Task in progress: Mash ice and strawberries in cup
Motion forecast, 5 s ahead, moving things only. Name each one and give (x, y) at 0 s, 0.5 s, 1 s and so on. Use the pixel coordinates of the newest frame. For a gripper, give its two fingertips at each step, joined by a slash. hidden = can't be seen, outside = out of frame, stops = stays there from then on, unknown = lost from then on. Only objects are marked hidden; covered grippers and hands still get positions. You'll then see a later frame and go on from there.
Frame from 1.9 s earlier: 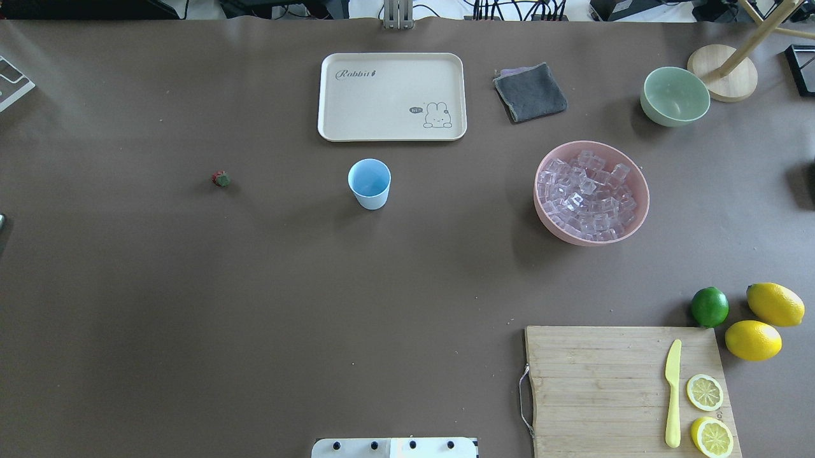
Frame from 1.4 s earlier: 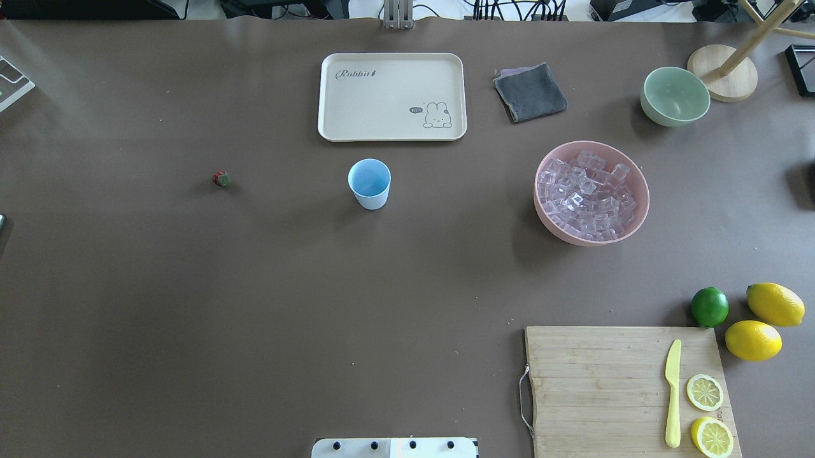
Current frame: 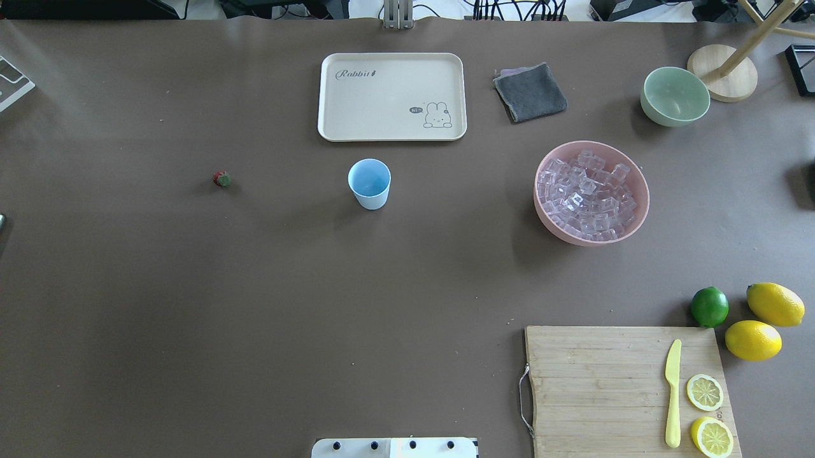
robot's right gripper: outside outside (687, 123)/(737, 110) (589, 163)/(636, 153) (576, 175)/(617, 166) (566, 175)/(600, 166) (567, 178)/(600, 168) (570, 188)/(604, 178) (574, 193)/(604, 184) (578, 193)/(595, 188) (579, 190)/(591, 186)

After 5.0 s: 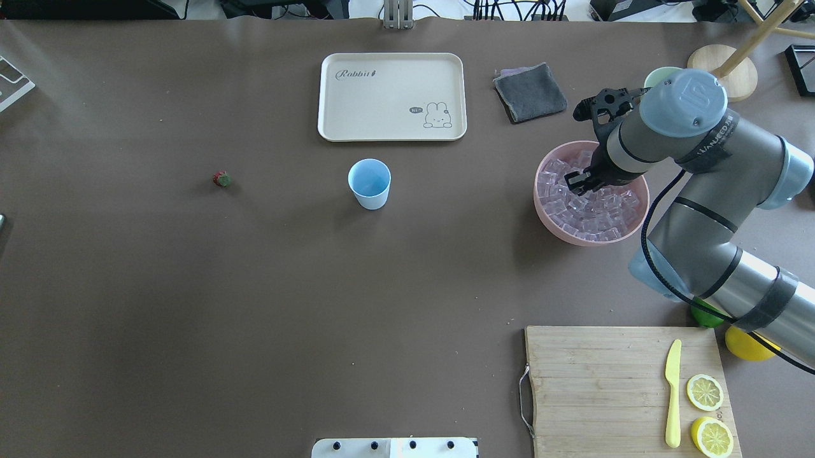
clear ice cube: (570, 191) (570, 191) (570, 191) (570, 191) (570, 191) (570, 188) (570, 182) (540, 165) (447, 150) (357, 159) (363, 179)
robot's right gripper: (579, 190)/(591, 186) (582, 183)/(588, 181) (581, 178)/(594, 174) (567, 186)/(598, 180) (568, 194)/(599, 188) (576, 195)/(592, 192) (575, 189)/(588, 186) (555, 170)/(569, 167) (454, 153)/(468, 151) (368, 160)/(383, 160) (361, 165)/(376, 164)

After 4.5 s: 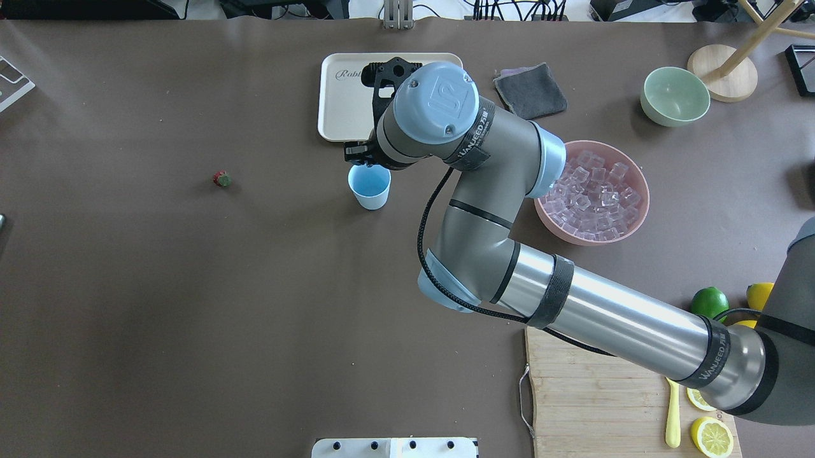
clear ice cube: (357, 158) (363, 177) (367, 190) stops
clear ice cube: (583, 207) (583, 207) (583, 207) (583, 207) (583, 207) (583, 207) (583, 207) (583, 207) (581, 206) (568, 190) (546, 164)
robot's right gripper: (370, 160)/(384, 159) (361, 165)/(375, 164) (364, 170)/(405, 167) (471, 159)/(518, 152) (575, 170)/(621, 156) (592, 192)/(636, 176) (593, 205)/(626, 191) (595, 208)/(624, 196) (600, 205)/(614, 199) (593, 193)/(606, 188) (518, 162)/(533, 159)

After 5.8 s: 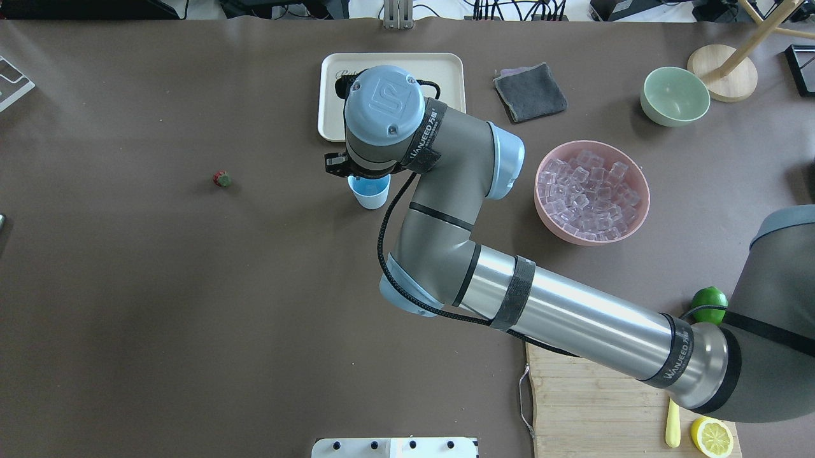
robot's right gripper: (360, 172)/(374, 171) (361, 178)/(385, 176) (431, 172)/(481, 165) (541, 158)/(593, 150) (569, 165)/(620, 155) (572, 178)/(615, 168) (578, 176)/(609, 169) (580, 175)/(612, 167) (585, 175)/(610, 169) (590, 173)/(606, 169) (588, 163)/(601, 161)

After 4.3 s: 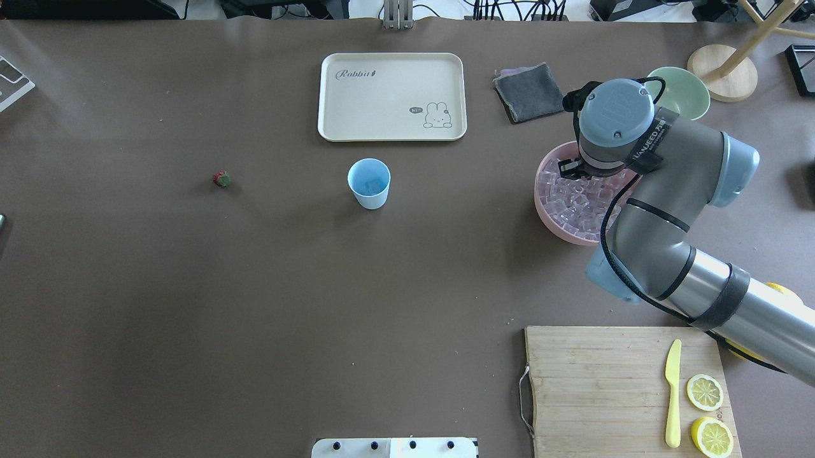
clear ice cube: (567, 174) (567, 166) (538, 151) (452, 152) (356, 156) hidden (364, 187) stops
robot's left gripper: outside outside outside outside outside outside outside outside outside (57, 52)/(108, 53) (176, 104)/(225, 106)
robot's right gripper: (588, 174)/(608, 169) (590, 167)/(603, 165) (564, 153)/(578, 150) (436, 141)/(449, 140) (370, 156)/(383, 156) (358, 172)/(373, 172) (358, 158)/(405, 156) (450, 130)/(500, 127) (582, 80)/(632, 71) (729, 79)/(780, 65) outside

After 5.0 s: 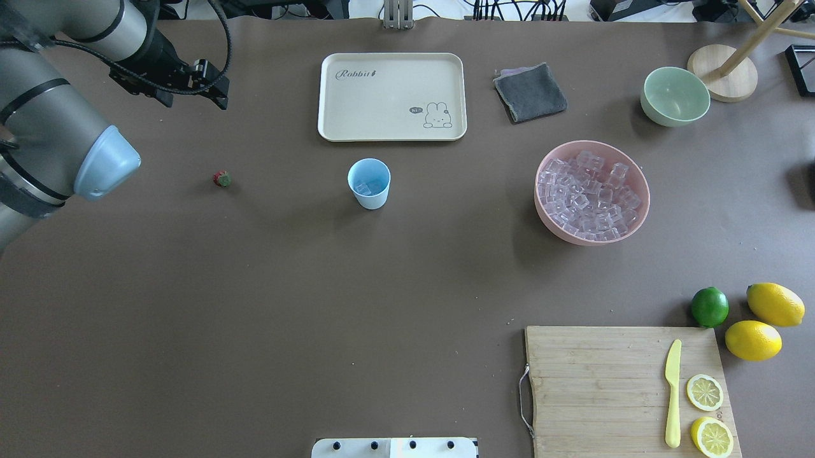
strawberry: (222, 179) (222, 179) (222, 179) (222, 179) (222, 179) (222, 179) (222, 179) (224, 160) (260, 136) (321, 146) (373, 165)
robot's left gripper: (177, 104)/(226, 107) (170, 126)/(218, 131) (146, 149)/(193, 154) (183, 152)/(226, 158) (197, 161)/(237, 167) (208, 173)/(243, 180) (221, 178)/(235, 181) (221, 163)/(235, 166) (248, 119)/(264, 119) (327, 154)/(344, 151) (368, 167)/(385, 163)

